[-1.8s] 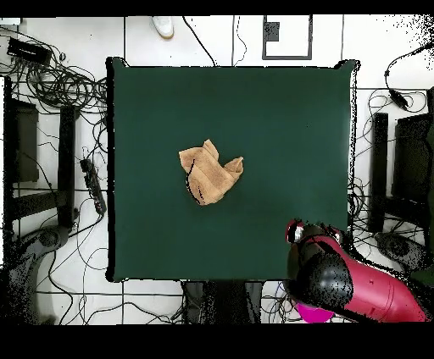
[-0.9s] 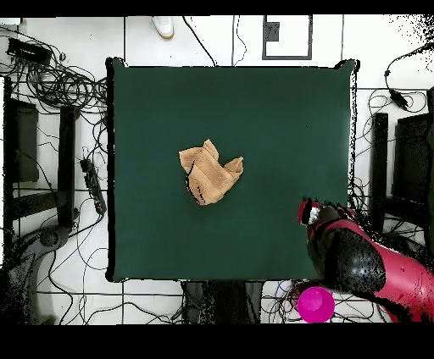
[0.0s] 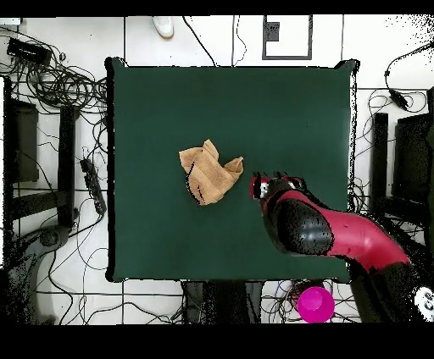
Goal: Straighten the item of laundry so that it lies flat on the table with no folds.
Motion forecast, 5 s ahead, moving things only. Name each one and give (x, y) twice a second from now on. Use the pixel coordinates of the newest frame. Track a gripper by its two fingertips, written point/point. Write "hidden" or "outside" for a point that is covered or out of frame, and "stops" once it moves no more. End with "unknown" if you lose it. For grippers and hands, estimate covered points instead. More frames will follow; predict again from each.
gripper: (267, 174)/(282, 174) (224, 160)/(239, 158) (209, 149)/(224, 146) (214, 144)/(228, 141) (222, 142)/(236, 141) (236, 130)/(249, 130) (228, 125)/(242, 124) (194, 136)/(208, 134) (176, 154)/(189, 151) (179, 159)/(192, 156) (181, 157)/(193, 154)

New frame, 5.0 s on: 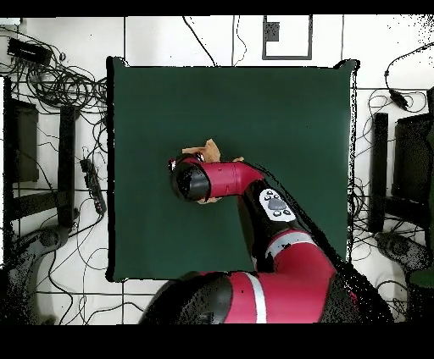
tan towel: (210, 172) (210, 172) (210, 172) (210, 172) (210, 171) (213, 172) (223, 173) (240, 176) (249, 176) (251, 176) (267, 176)
gripper: (181, 157)/(193, 154) (181, 155)/(193, 153) (182, 155)/(194, 153) (182, 154)/(194, 152) (195, 152)/(195, 152) (195, 151)/(195, 151) (223, 146)/(223, 146) (256, 152)/(256, 152) (272, 156)/(272, 156) (265, 157)/(265, 157) (272, 162)/(273, 162)

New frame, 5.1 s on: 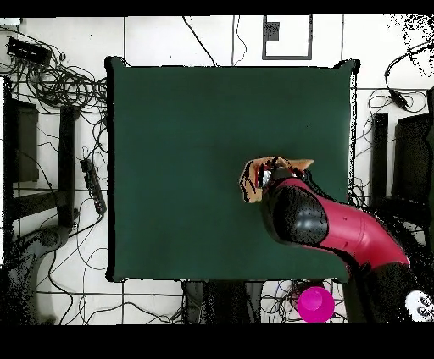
tan towel: (271, 176) (275, 163) (275, 158) (270, 157) (256, 163) (247, 166) (250, 166) (260, 166) stops
gripper: (274, 163)/(274, 163) (280, 164)/(280, 164) (275, 160)/(276, 160) (265, 157)/(265, 157) (225, 168)/(225, 168) (194, 179)/(195, 179) (222, 184)/(222, 184) (259, 193)/(259, 193) (265, 203)/(265, 203) (263, 201)/(263, 201) (255, 204)/(255, 204)

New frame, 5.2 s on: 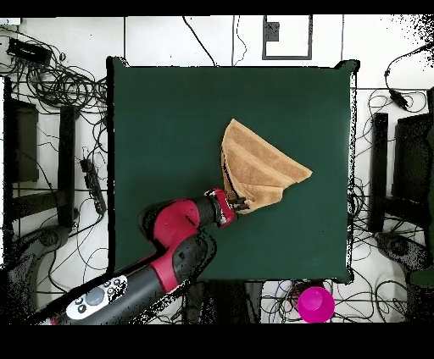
tan towel: (258, 169) (251, 169) (249, 169) (247, 169) (245, 170) (242, 171) (240, 171) stops
gripper: (249, 202)/(249, 202) (234, 194)/(235, 194) (225, 186)/(225, 186) (219, 185)/(219, 185) (209, 191)/(209, 191) (197, 198)/(197, 198) (190, 194)/(191, 195) (191, 192)/(194, 197) (190, 192)/(197, 202) (193, 191)/(202, 201) (230, 174)/(239, 185)

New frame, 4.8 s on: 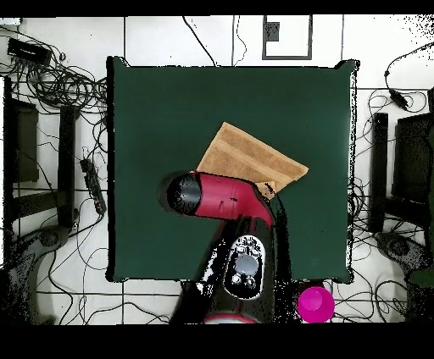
gripper: (208, 183)/(218, 193) (254, 167)/(263, 178) (258, 162)/(267, 172) (246, 166)/(256, 175) (247, 175)/(258, 184) (257, 184)/(268, 192) (260, 187)/(270, 195) (261, 189)/(267, 192) (264, 190)/(264, 190) (264, 190)/(264, 190) (266, 199)/(266, 199)

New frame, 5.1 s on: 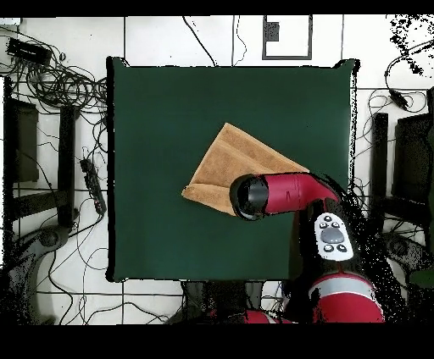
tan towel: (240, 174) (240, 178) (240, 181) (239, 186) (239, 188) (239, 191) (239, 191) (239, 191) (235, 197) stops
gripper: (265, 201)/(265, 201) (259, 208)/(259, 208) (258, 213)/(258, 213) (248, 230)/(248, 230) (242, 239)/(242, 239) (238, 244)/(238, 244) (240, 245)/(250, 251) (240, 245)/(250, 251) (249, 246)/(259, 253) (284, 237)/(294, 248) (298, 206)/(308, 216)

